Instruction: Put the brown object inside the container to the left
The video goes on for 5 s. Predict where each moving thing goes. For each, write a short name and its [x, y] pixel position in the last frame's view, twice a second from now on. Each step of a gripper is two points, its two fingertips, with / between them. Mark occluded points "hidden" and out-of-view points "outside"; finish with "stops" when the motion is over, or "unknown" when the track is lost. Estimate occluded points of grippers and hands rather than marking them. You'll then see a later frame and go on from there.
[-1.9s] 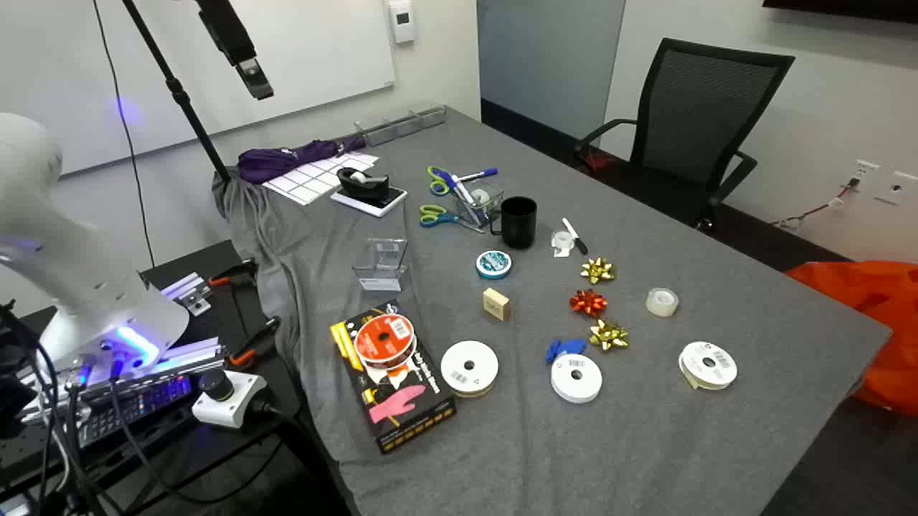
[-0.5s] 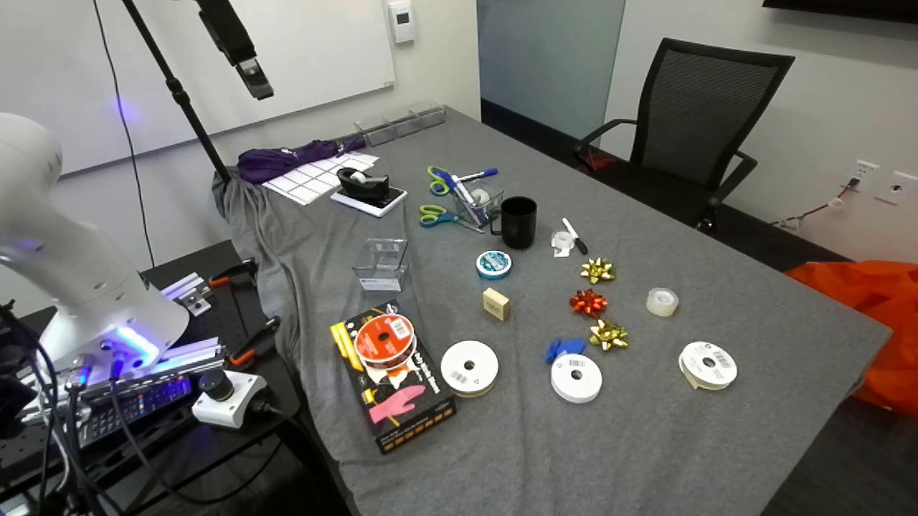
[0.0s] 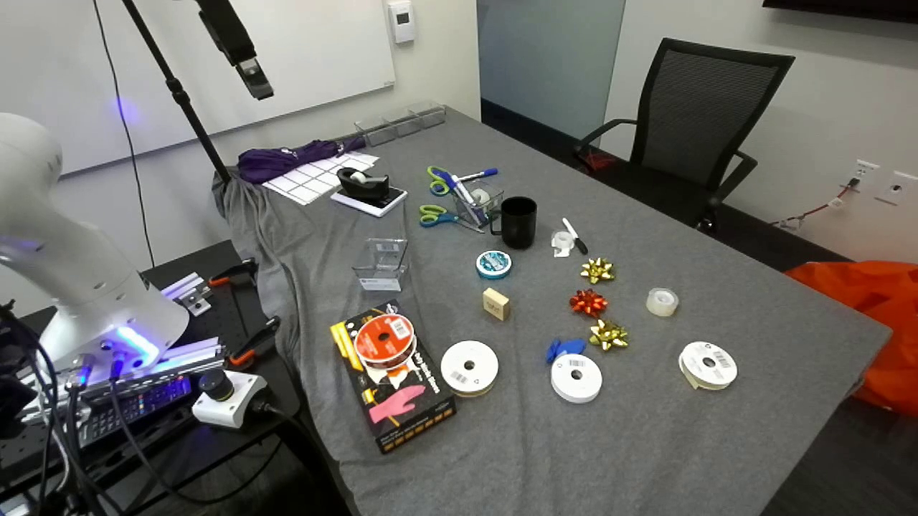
gripper: [267, 91]/[260, 92] [267, 91]/[260, 92] [267, 91]/[260, 92] [267, 91]/[263, 88] [307, 93]/[312, 83] [361, 107]/[375, 87] [398, 103]/[409, 70] [399, 106]/[409, 72] [426, 175]/[446, 143] [455, 230]/[480, 200] [481, 265]/[504, 235]

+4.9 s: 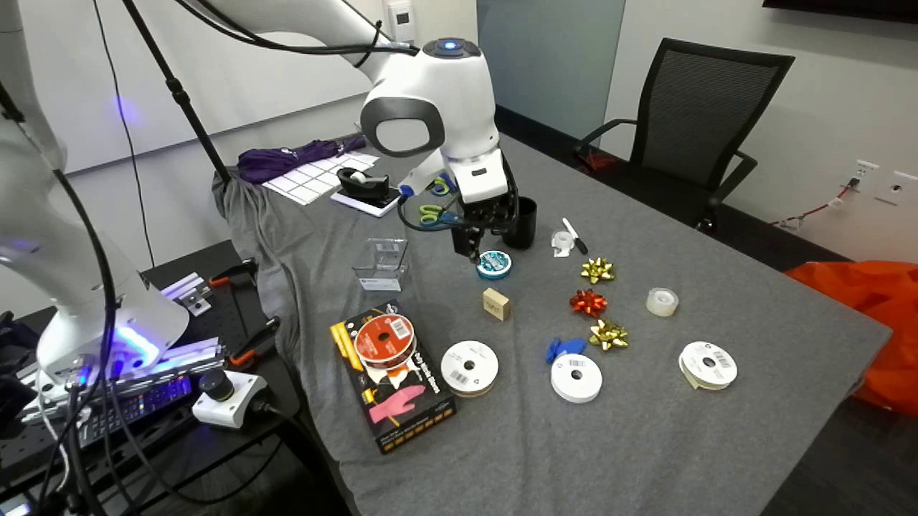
brown wooden block: [496, 304] [496, 304] [496, 304] [496, 304] [496, 304] [497, 305] [498, 302] [499, 281] [497, 263] [494, 249] [479, 220]
gripper: [478, 262]/[501, 232] [485, 268]/[507, 238] [471, 286]/[494, 258] [471, 306]/[495, 278] [474, 313]/[499, 285] [483, 312]/[499, 294] [489, 309]/[497, 301] [495, 290]/[502, 282] [489, 265]/[496, 256] [486, 258]/[493, 250] [472, 217]/[478, 210]

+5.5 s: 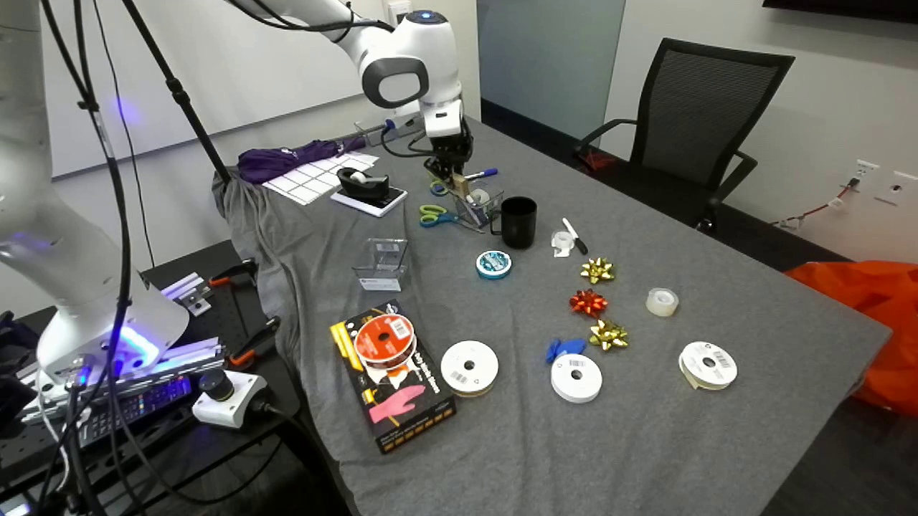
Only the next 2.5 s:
gripper: [452, 187]/[459, 181] [459, 174]/[467, 168] [471, 181]/[480, 176] [468, 186]/[488, 177] [470, 181]/[499, 165] [469, 177]/[498, 158]

